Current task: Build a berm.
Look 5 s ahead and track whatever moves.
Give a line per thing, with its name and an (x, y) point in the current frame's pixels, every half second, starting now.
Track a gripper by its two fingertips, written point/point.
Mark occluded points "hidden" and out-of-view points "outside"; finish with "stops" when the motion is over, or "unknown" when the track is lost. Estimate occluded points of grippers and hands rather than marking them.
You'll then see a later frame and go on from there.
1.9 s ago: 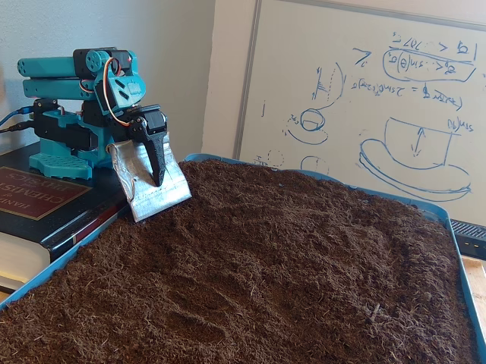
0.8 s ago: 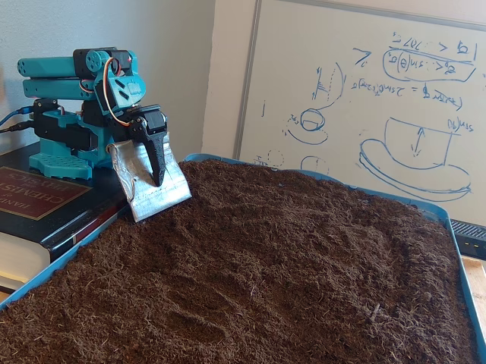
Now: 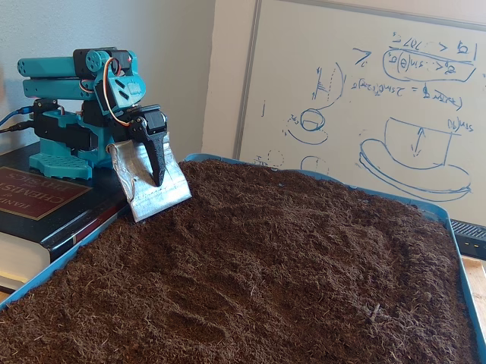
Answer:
silver scraper blade: (150, 177) (150, 177) (151, 168) (181, 135) (204, 152) (196, 166) (210, 177) (232, 184) (261, 182) (283, 167) (265, 159)
black robot gripper: (159, 187)/(153, 184) (159, 187)/(153, 184) (159, 177)/(153, 175) (188, 143)/(182, 142) (208, 162)/(203, 159) (199, 177)/(194, 174) (213, 188)/(207, 185) (236, 195)/(230, 192) (269, 192)/(262, 190) (293, 175)/(286, 175) (274, 166)/(267, 165)

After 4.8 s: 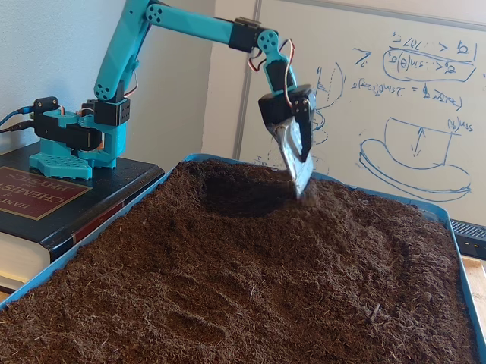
silver scraper blade: (294, 155) (222, 163) (163, 173) (161, 186) (170, 199) (195, 211) (218, 215) (242, 181) (268, 141) (230, 180) (192, 218)
black robot gripper: (304, 162)/(297, 162) (228, 172)/(222, 170) (166, 184)/(159, 180) (164, 198)/(158, 194) (174, 211)/(167, 207) (203, 222)/(194, 218) (227, 227)/(218, 223) (251, 194)/(243, 190) (278, 154)/(270, 152) (240, 195)/(231, 191) (201, 235)/(192, 230)

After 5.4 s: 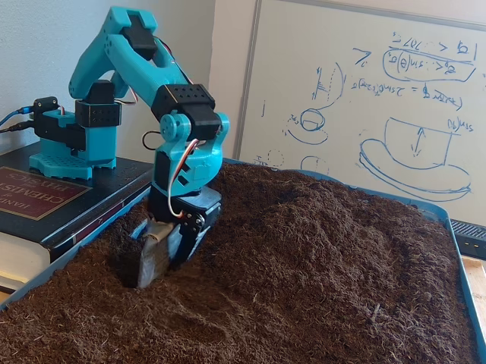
silver scraper blade: (162, 249) (201, 254) (249, 215) (230, 182) (205, 192) (205, 217) (210, 230) (232, 197) (263, 168) (330, 149) (371, 150)
black robot gripper: (171, 268)/(161, 261) (211, 272)/(201, 266) (259, 232)/(250, 228) (238, 195)/(231, 192) (210, 203)/(203, 200) (211, 227)/(204, 224) (217, 240)/(209, 237) (240, 210)/(233, 207) (273, 181)/(265, 178) (342, 154)/(335, 155) (383, 151)/(377, 154)

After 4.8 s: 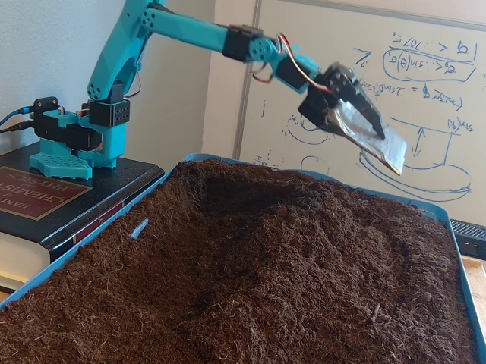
silver scraper blade: (370, 137) (372, 169) (374, 202) (367, 223) (347, 217) (330, 211) (321, 200) (362, 179) (373, 217) (358, 250) (339, 244)
black robot gripper: (384, 139)/(377, 142) (382, 168)/(376, 172) (381, 198)/(376, 202) (373, 219)/(368, 224) (355, 221)/(349, 223) (339, 218)/(333, 218) (329, 208)/(322, 208) (373, 183)/(367, 184) (385, 218)/(378, 221) (369, 254)/(361, 256) (349, 252)/(341, 252)

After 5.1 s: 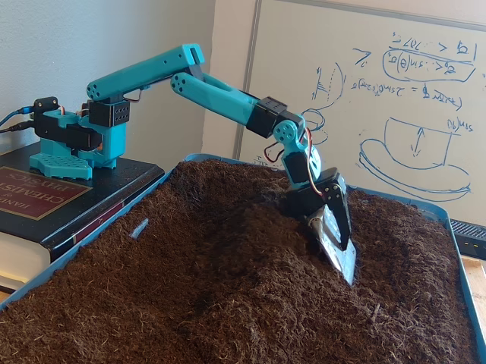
silver scraper blade: (334, 242) (317, 231) (330, 206) (363, 236) (364, 273) (342, 290) (316, 279) (303, 259) (315, 264) (329, 293) (299, 321)
black robot gripper: (344, 250)/(336, 250) (328, 241)/(320, 240) (337, 212)/(330, 212) (376, 240)/(369, 242) (379, 275)/(371, 278) (356, 295)/(349, 297) (328, 287)/(320, 286) (312, 267)/(305, 266) (327, 273)/(319, 272) (347, 304)/(338, 305) (315, 338)/(307, 336)

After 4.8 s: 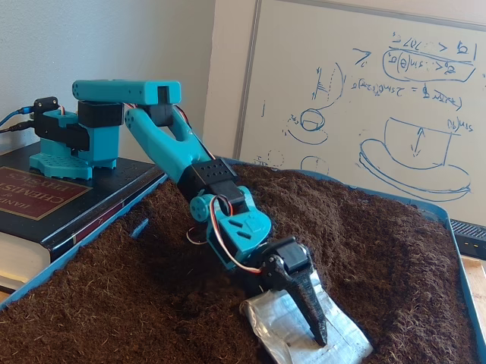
silver scraper blade: (306, 325) (289, 315) (272, 299) (253, 278) (241, 232) (229, 181) (217, 130) (218, 150) (228, 176) (243, 184) (258, 177)
black robot gripper: (323, 345)/(315, 343) (302, 329)/(294, 326) (282, 308)/(274, 307) (260, 288)/(253, 285) (245, 243)/(239, 240) (233, 192)/(227, 189) (220, 142)/(215, 139) (222, 160)/(216, 157) (232, 186)/(226, 183) (249, 194)/(242, 191) (264, 188)/(257, 186)

